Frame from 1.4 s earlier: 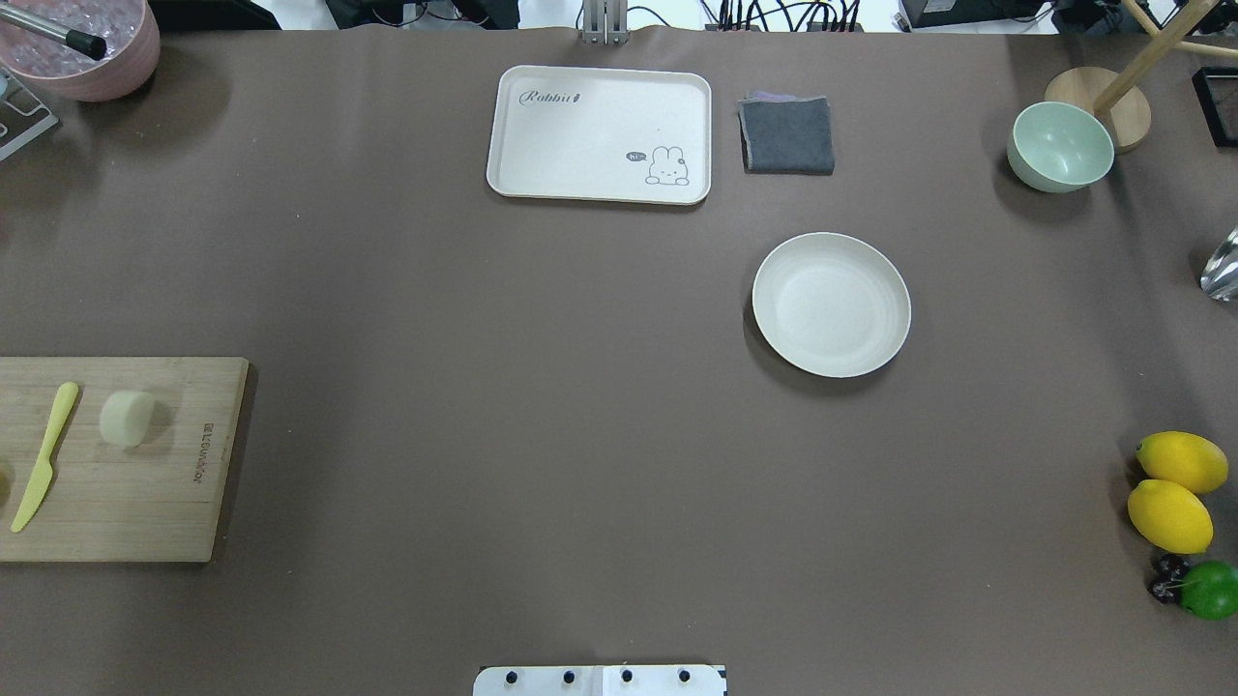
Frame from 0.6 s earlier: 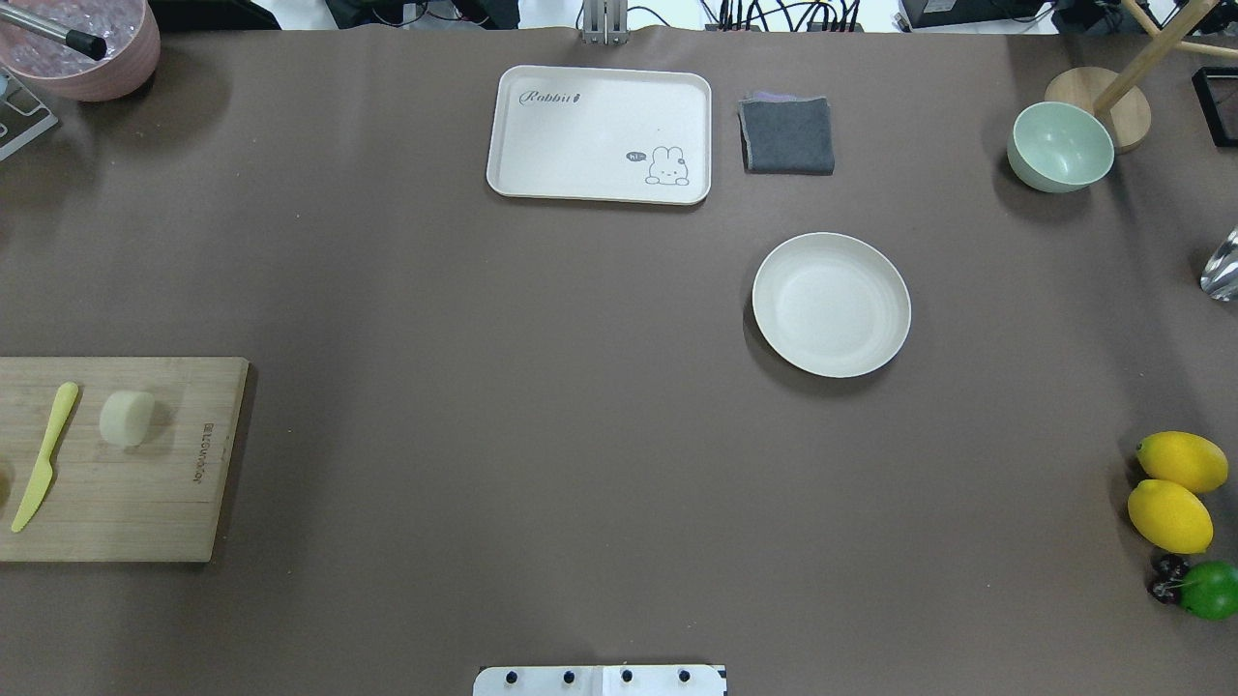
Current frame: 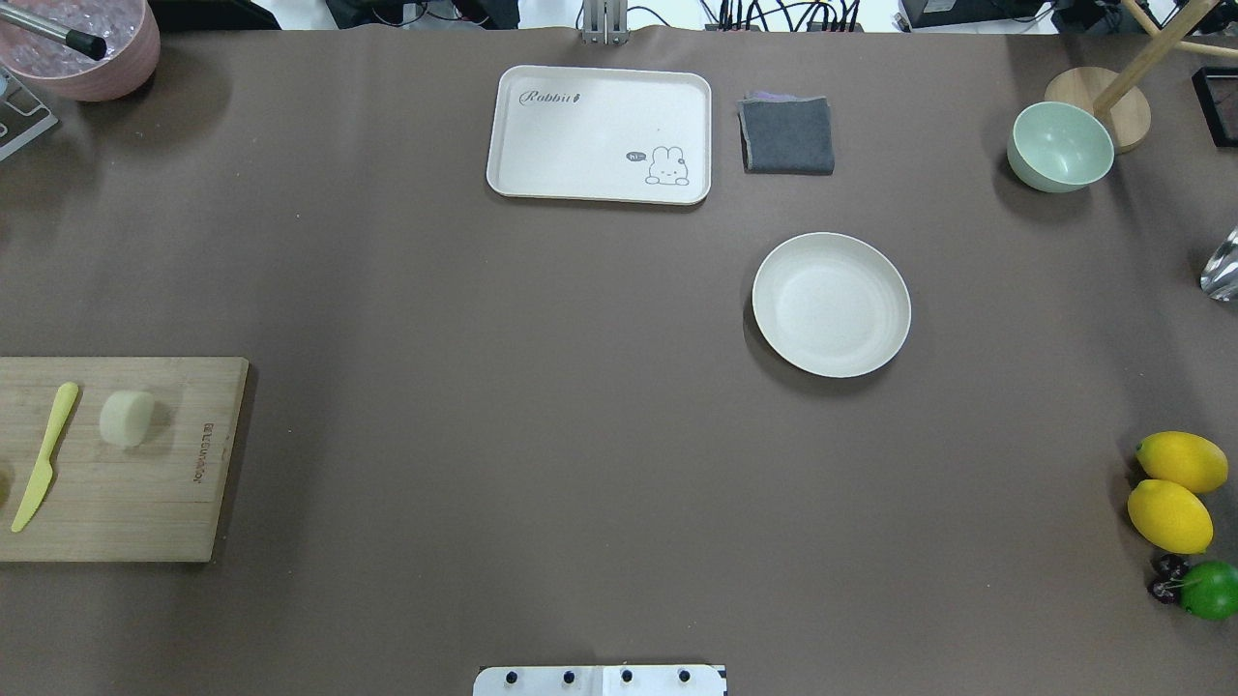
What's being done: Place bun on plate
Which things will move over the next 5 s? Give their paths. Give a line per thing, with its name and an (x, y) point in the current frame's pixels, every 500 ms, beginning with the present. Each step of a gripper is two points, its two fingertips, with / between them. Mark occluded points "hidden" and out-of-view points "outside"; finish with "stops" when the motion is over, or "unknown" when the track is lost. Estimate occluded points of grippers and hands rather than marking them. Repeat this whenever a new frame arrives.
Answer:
robot's right gripper: outside outside outside outside outside (1218, 300)/outside (1030, 282)/(1099, 278) (938, 314)/(995, 309) (895, 305)/(941, 301) (889, 306)/(920, 303) (891, 304)/(893, 304)

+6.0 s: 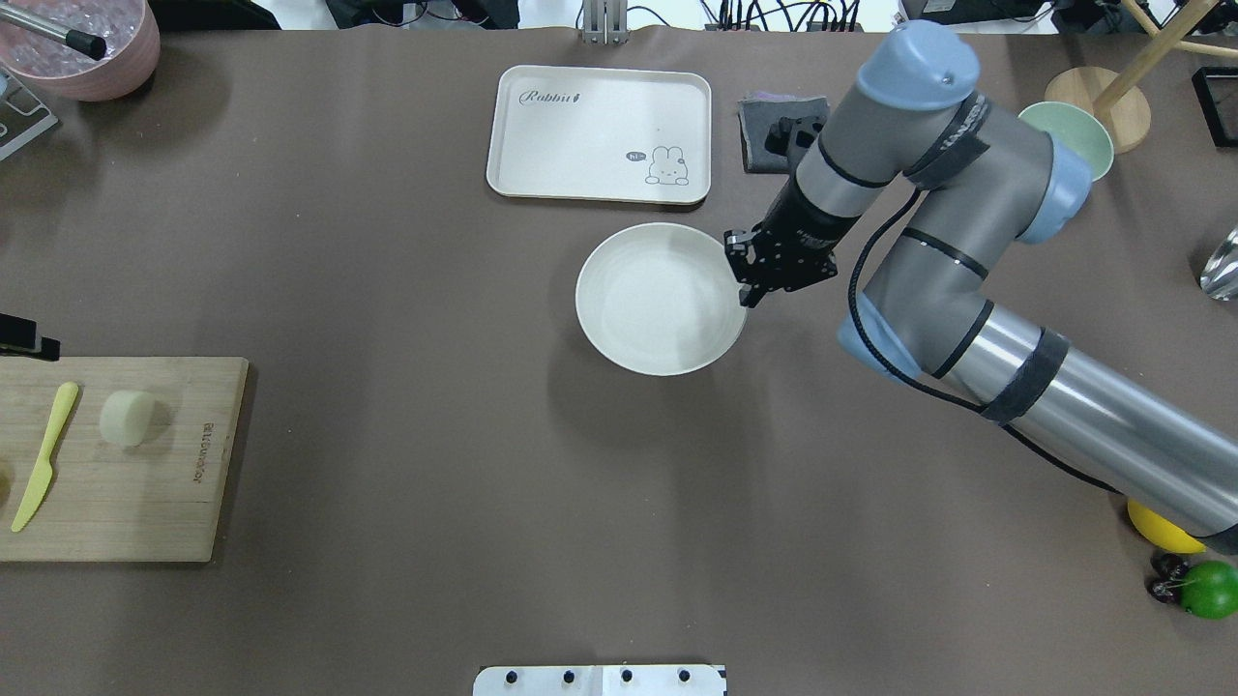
round white plate: (662, 298) (603, 378) stops
pale steamed bun: (128, 418) (128, 418) (127, 418) (140, 413) (241, 369) (342, 325) (495, 350) hidden hidden (602, 381) (602, 381)
robot's left gripper: (22, 379)/(89, 371) (74, 398)/(135, 396) (97, 415)/(145, 414) (107, 423)/(145, 423) (177, 388)/(190, 389) (328, 326)/(342, 326) (487, 351)/(503, 350) (585, 382)/(601, 380) (589, 387)/(615, 384) (551, 372)/(620, 364) (329, 282)/(403, 273)
robot's right gripper: (707, 333)/(710, 334) (679, 377)/(681, 377) (676, 382)/(678, 382) (674, 370)/(679, 370) (707, 301)/(767, 312) (844, 236)/(911, 252) (979, 234)/(1044, 239) (1029, 251)/(1092, 250) (1031, 254)/(1094, 252) (1032, 251)/(1096, 249) (1072, 229)/(1138, 228)

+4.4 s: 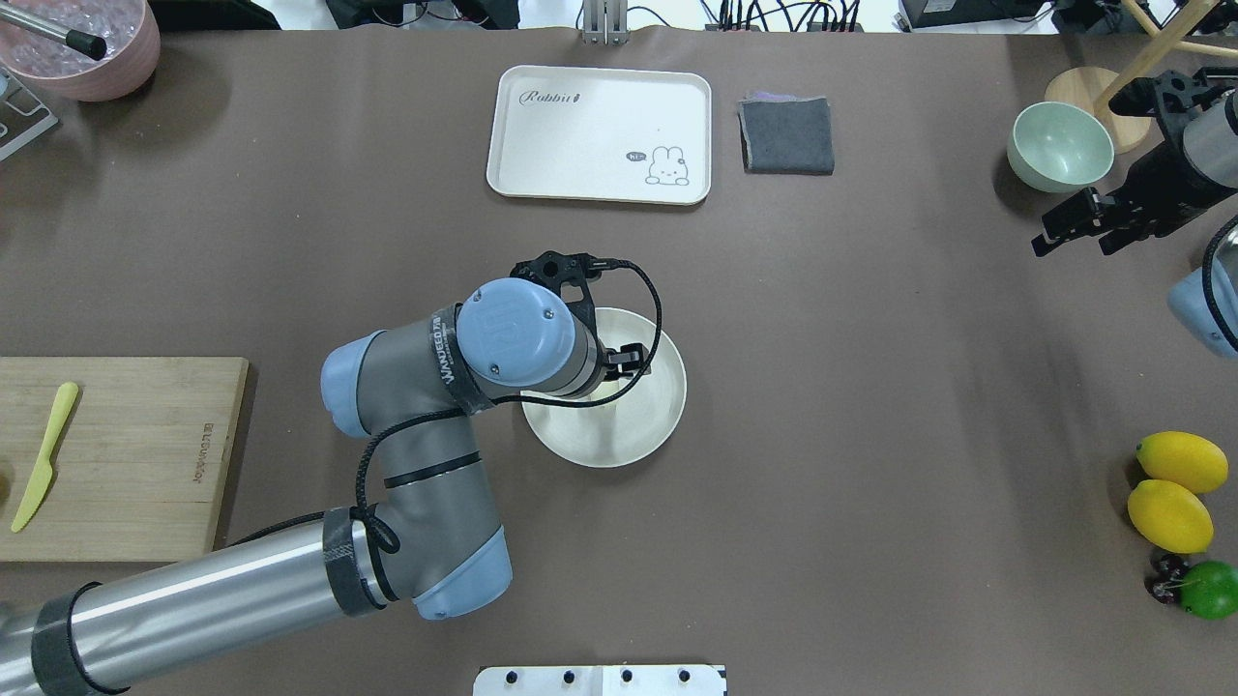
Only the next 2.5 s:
robot's left gripper: (560, 377)/(622, 370) (377, 295)/(451, 285) (23, 248)/(102, 252) outside outside outside
robot's right gripper: (1032, 252)/(1095, 251) (1060, 233)/(1126, 232) (1178, 220)/outside outside outside outside

